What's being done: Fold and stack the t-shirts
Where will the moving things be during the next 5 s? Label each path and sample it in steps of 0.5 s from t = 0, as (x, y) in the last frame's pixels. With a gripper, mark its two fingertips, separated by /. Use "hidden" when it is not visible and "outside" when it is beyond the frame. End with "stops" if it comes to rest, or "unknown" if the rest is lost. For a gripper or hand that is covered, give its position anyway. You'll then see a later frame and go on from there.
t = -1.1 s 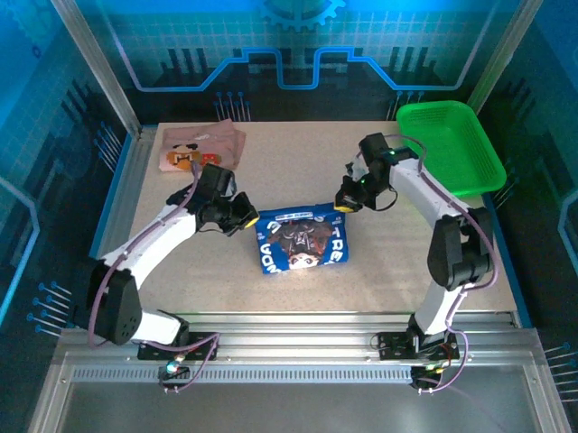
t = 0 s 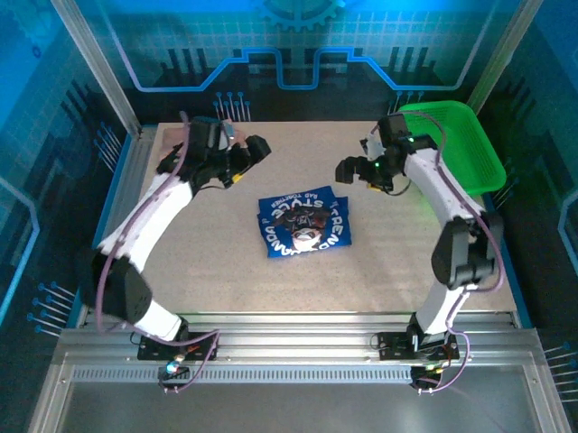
blue printed t-shirt: (304, 222) (305, 222) (306, 221) (309, 220) (305, 217) (284, 203) (265, 178) (240, 150) (226, 137) (219, 135) (208, 137)
robot's left gripper: (245, 171)/(267, 153) (239, 237)/(261, 219) (255, 235)/(280, 219) (271, 220)/(291, 212) (280, 214)/(281, 214) (264, 182)/(265, 183) (251, 155)/(252, 155) (233, 118)/(234, 118) (220, 117)/(222, 118) (210, 117)/(211, 117) (188, 122)/(189, 122)
robot's right gripper: (339, 181)/(366, 187) (336, 218)/(362, 221) (341, 224)/(366, 223) (344, 226)/(369, 226) (348, 210)/(370, 209) (347, 206)/(369, 205) (347, 202)/(368, 201) (346, 199)/(367, 200) stops

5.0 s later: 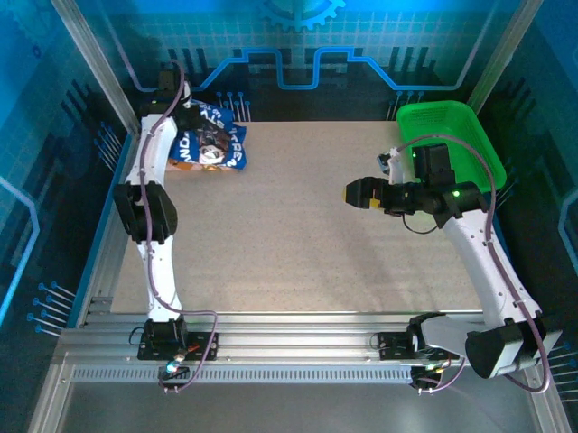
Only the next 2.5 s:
blue printed t-shirt: (208, 137) (202, 151) stops
robot's left gripper: (188, 122)/(189, 122) (151, 155)/(176, 144) (122, 111)/(148, 90) (166, 211)/(196, 201) (181, 213)/(210, 208) (184, 205)/(214, 203)
robot's right gripper: (344, 196)/(366, 202) (334, 211)/(358, 215) (361, 204)/(390, 205) (405, 226)/(438, 232) (379, 210)/(409, 209) (378, 203)/(408, 201)

